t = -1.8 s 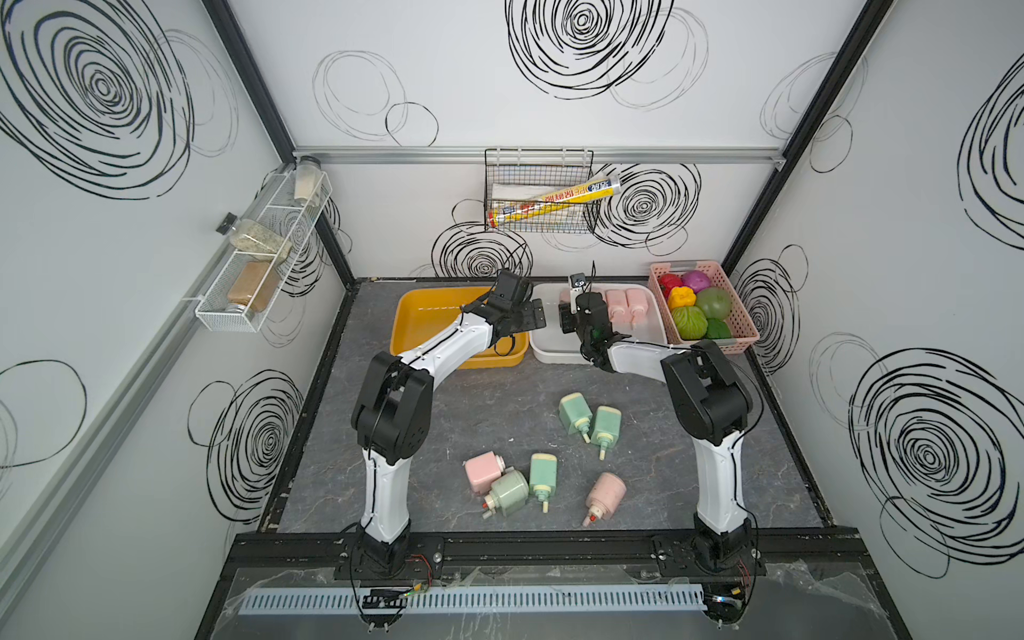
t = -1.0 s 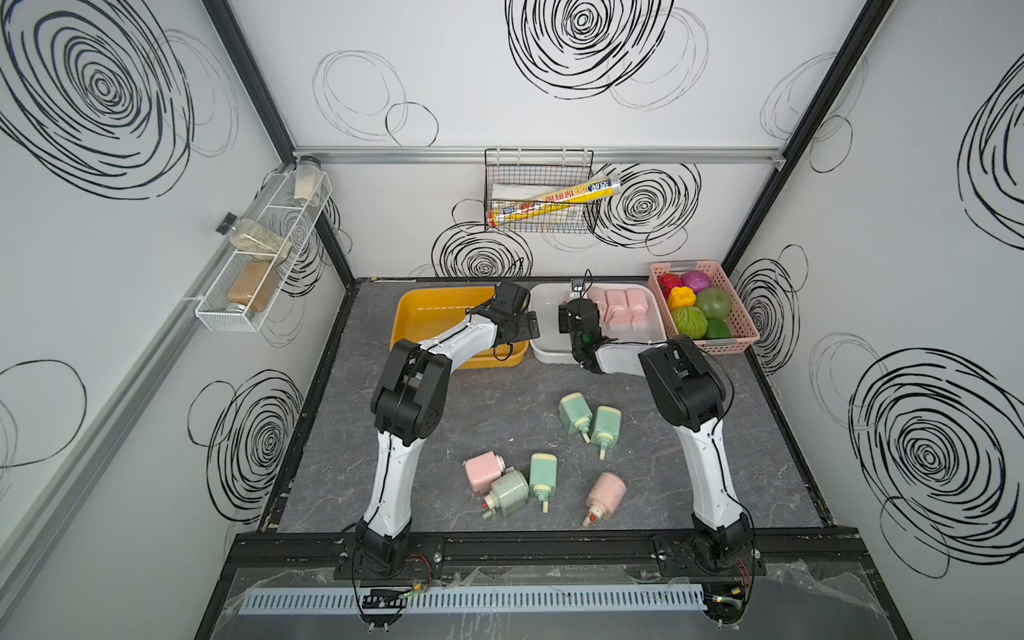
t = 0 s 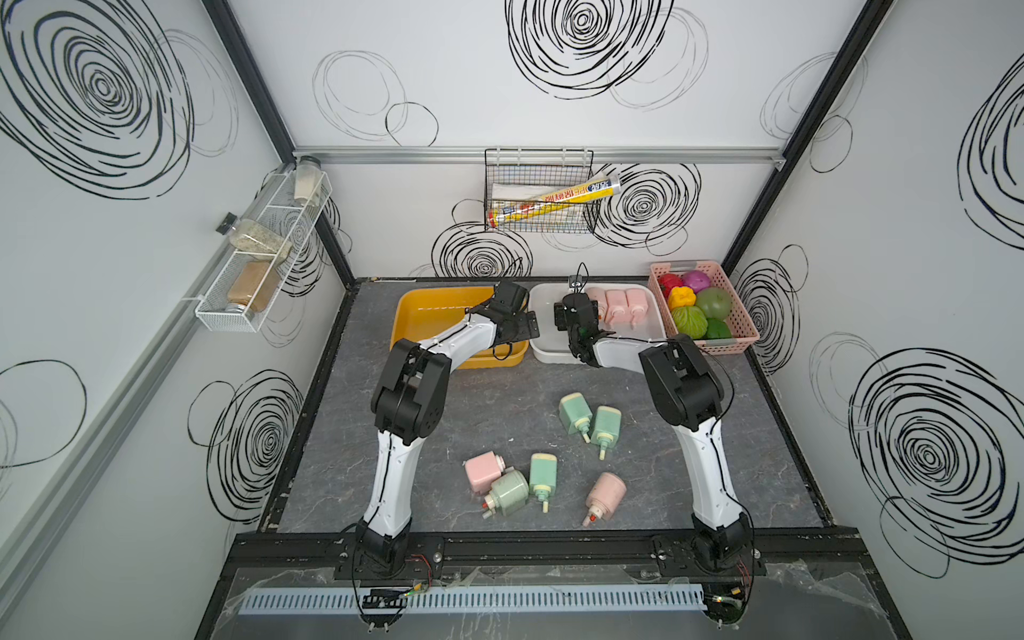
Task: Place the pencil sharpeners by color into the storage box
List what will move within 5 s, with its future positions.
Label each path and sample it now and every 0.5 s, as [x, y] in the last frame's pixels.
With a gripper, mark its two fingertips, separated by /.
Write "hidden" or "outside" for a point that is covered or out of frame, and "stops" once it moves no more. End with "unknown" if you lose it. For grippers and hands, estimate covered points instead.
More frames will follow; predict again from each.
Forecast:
left gripper: [536, 315]/[539, 336] [537, 316]/[540, 337] [537, 317]/[540, 338] [538, 318]/[541, 339] [538, 318]/[541, 339] [538, 318]/[541, 339] [539, 317]/[542, 338] [540, 313]/[544, 336] [555, 350]/[552, 377] [558, 379]/[552, 409] [547, 389]/[544, 420]
right gripper: [558, 307]/[581, 306] [558, 310]/[581, 312] [557, 313]/[581, 319] [556, 316]/[580, 326] [555, 319]/[579, 329] [554, 321]/[577, 330] [552, 323]/[575, 332] [569, 314]/[591, 317] [601, 329]/[609, 348] [616, 393]/[645, 421] [612, 448]/[648, 485]

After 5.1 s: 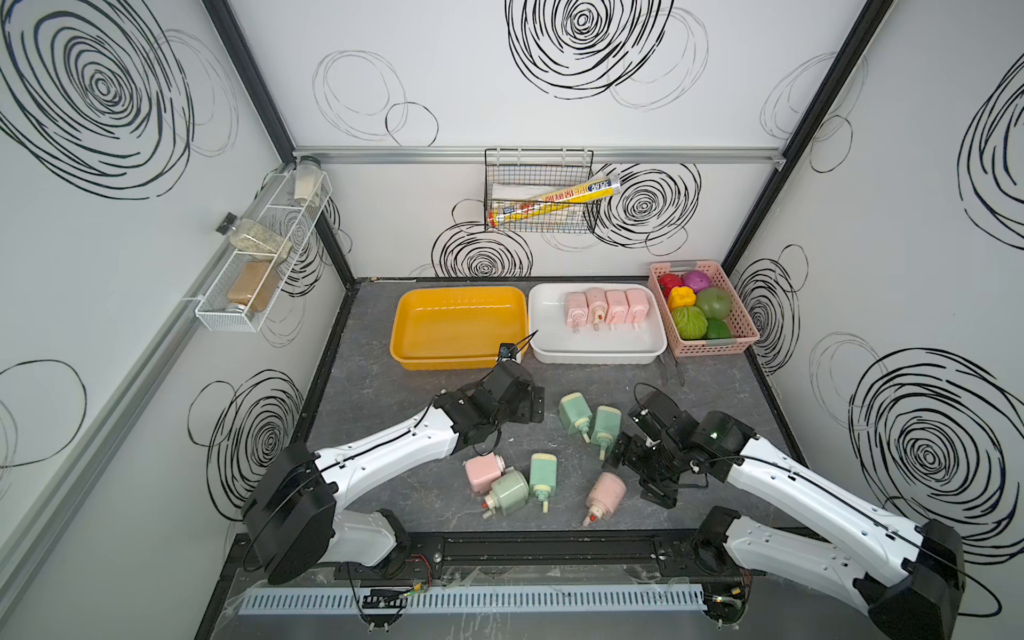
pink pencil sharpener: [605, 496] [602, 495] [598, 492] [598, 492] [598, 494] [598, 494] [596, 489] [592, 463] [587, 410] [586, 346] [582, 326]
left gripper: [544, 390]/[542, 421] [544, 393]/[542, 423] [541, 395]/[538, 425] [539, 397]/[538, 426] [539, 397]/[538, 426] [539, 397]/[538, 427] [543, 394]/[541, 424] [543, 387]/[542, 417] [538, 374]/[538, 405] [523, 357]/[526, 386] [530, 346]/[532, 372]
right gripper: [611, 458]/[646, 498] [595, 463]/[632, 495] [578, 461]/[620, 485] [578, 486]/[619, 488] [580, 493]/[617, 491] [582, 497]/[615, 493] [581, 492]/[613, 485] [579, 466]/[608, 467] [579, 411]/[598, 438] [576, 352]/[595, 379] [573, 329]/[584, 351]

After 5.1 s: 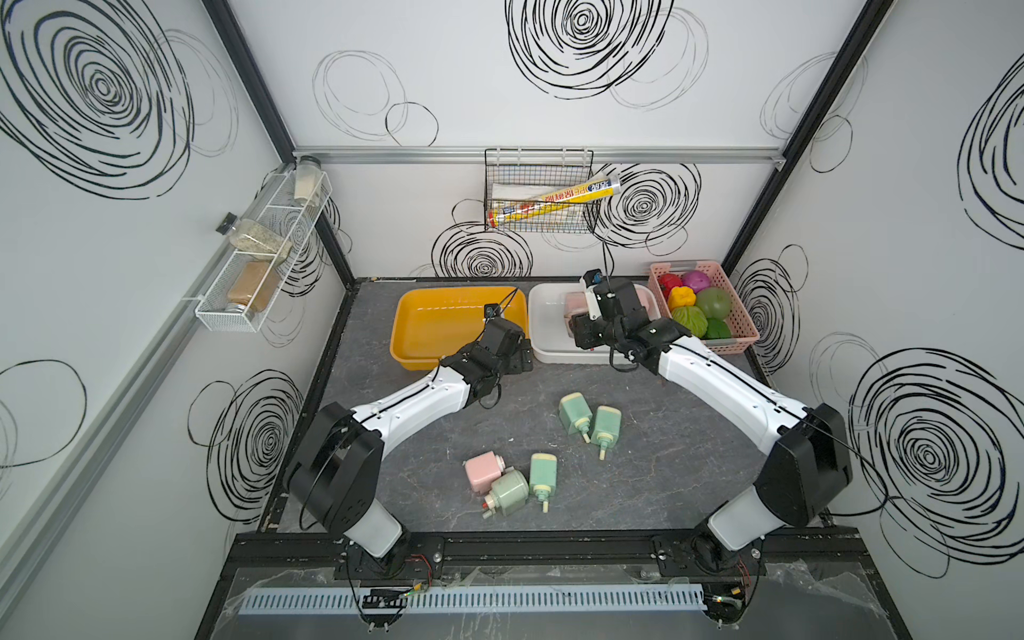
pink pencil sharpener: [581, 322] [562, 317] [555, 314] [554, 316] [554, 318] [554, 321] [554, 323] [554, 324] [554, 321] stops
right gripper: [573, 325]/[582, 346] [547, 325]/[573, 322] [541, 318]/[566, 317] [541, 321]/[566, 318] [541, 323]/[566, 320] stops

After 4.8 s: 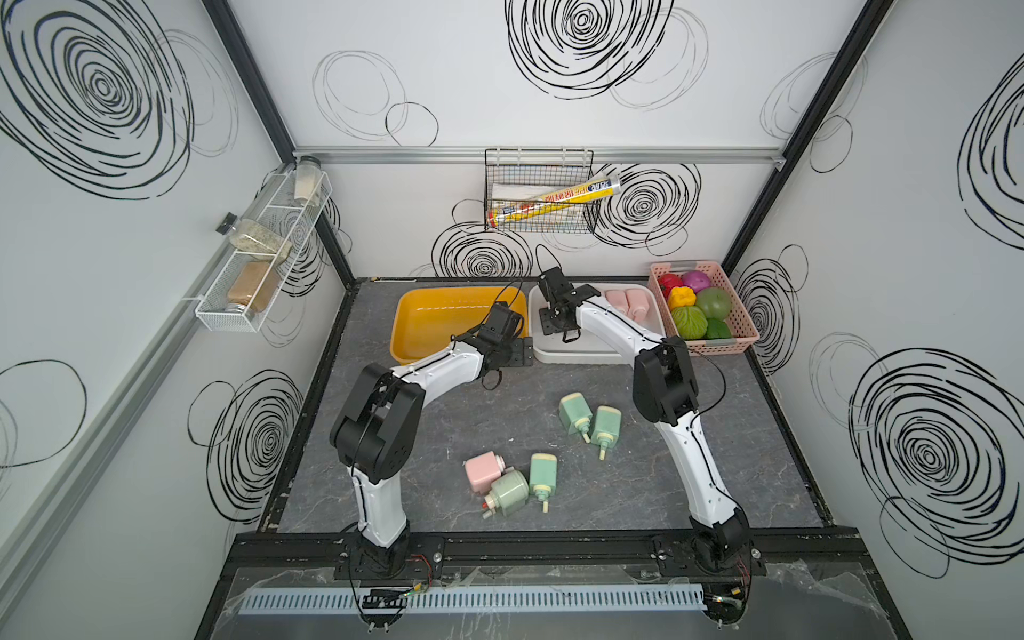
left gripper: [531, 339]/[531, 365] [531, 339]/[531, 365] [530, 339]/[530, 365] [525, 339]/[527, 365] [521, 339]/[524, 365] [504, 357]/[508, 381] [483, 379]/[488, 402] [467, 406]/[475, 430] [455, 424]/[464, 450] [449, 426]/[456, 451] [446, 425]/[452, 451]
right gripper: [544, 331]/[570, 326] [541, 326]/[570, 325] [538, 322]/[570, 322] [538, 322]/[569, 323] [539, 323]/[568, 325] [540, 321]/[567, 321] [541, 318]/[565, 315] [522, 397]/[528, 379] [506, 458]/[494, 432] [504, 473]/[476, 453] [497, 475]/[473, 454]

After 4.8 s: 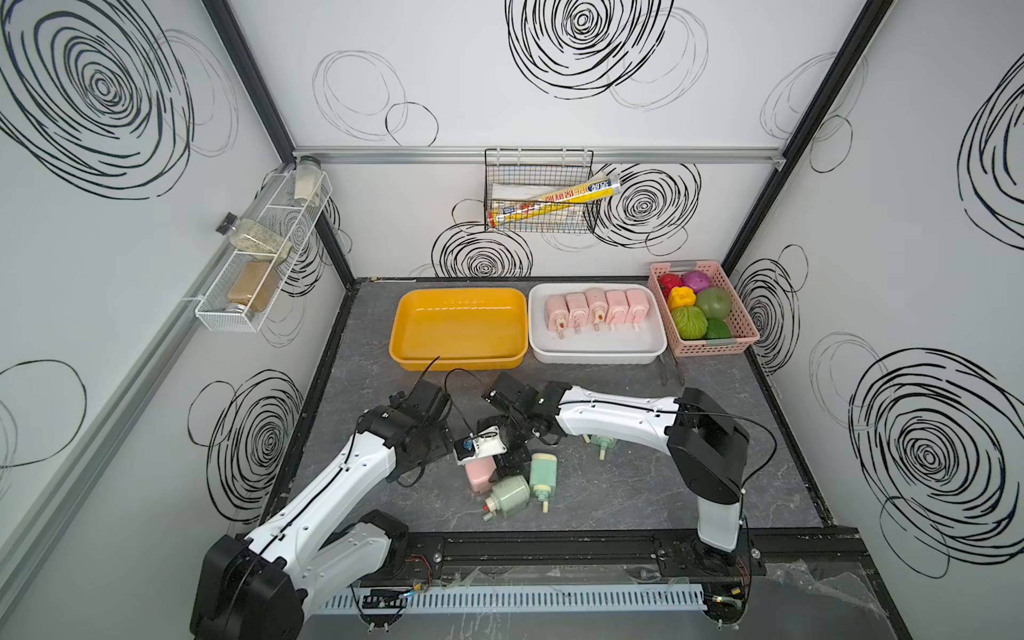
pink pencil sharpener: [482, 470] [481, 467] [498, 437] [541, 367] [574, 329] [594, 327] [589, 337] stops
left gripper: [446, 426]/[453, 451] [445, 425]/[452, 450] [458, 412]/[464, 438] [492, 383]/[498, 410] [522, 357]/[525, 385] [546, 334]/[547, 362] stops
right gripper: [499, 475]/[474, 454] [493, 475]/[473, 452] [505, 448]/[492, 423] [543, 379]/[541, 353] [572, 339]/[577, 314] [592, 333]/[597, 311] [587, 345]/[591, 321] [589, 348]/[590, 324] [589, 349]/[590, 325] [590, 348]/[591, 323] [593, 341]/[595, 314]

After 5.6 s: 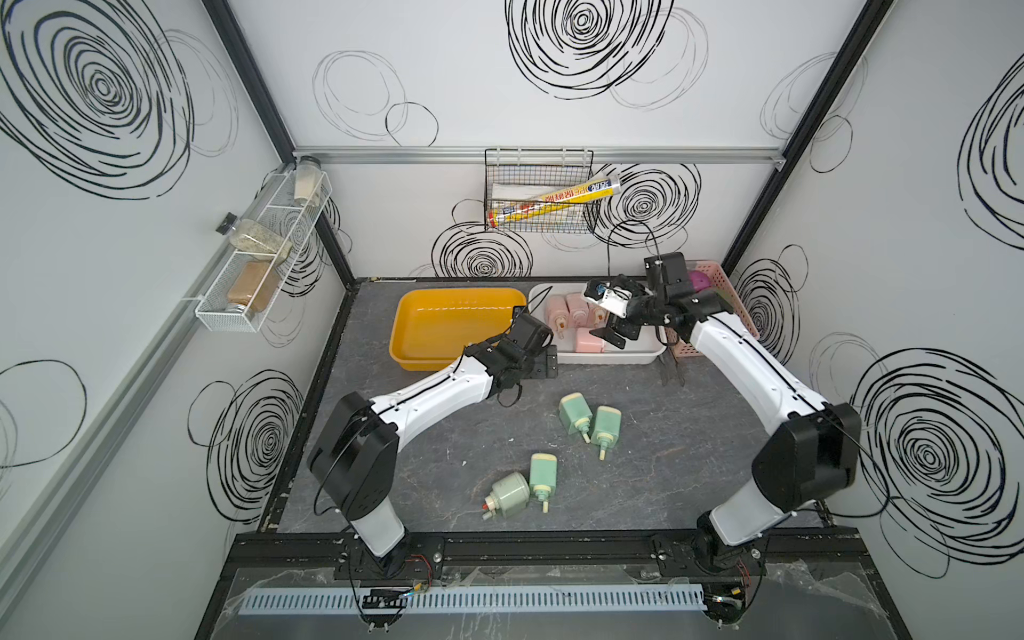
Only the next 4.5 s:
green pencil sharpener: [576, 414] [576, 414] [578, 414] [582, 415] [589, 419] [592, 419] [591, 419] [578, 413] [539, 402] [512, 360]
left gripper: [555, 349]/[557, 376] [563, 408]/[587, 403] [572, 416]/[599, 410] [580, 422]/[610, 415] [582, 426]/[610, 420] [582, 427]/[608, 422] [581, 426]/[606, 423] [566, 419]/[592, 418] [530, 406]/[557, 408] [500, 368]/[527, 368]
right gripper: [590, 333]/[602, 306] [661, 339]/[664, 314] [670, 338]/[674, 313] [674, 343]/[678, 317] [669, 349]/[672, 321] [667, 350]/[670, 322] [669, 352]/[672, 323] [659, 354]/[658, 326] [621, 362]/[610, 334] [612, 365]/[599, 338]

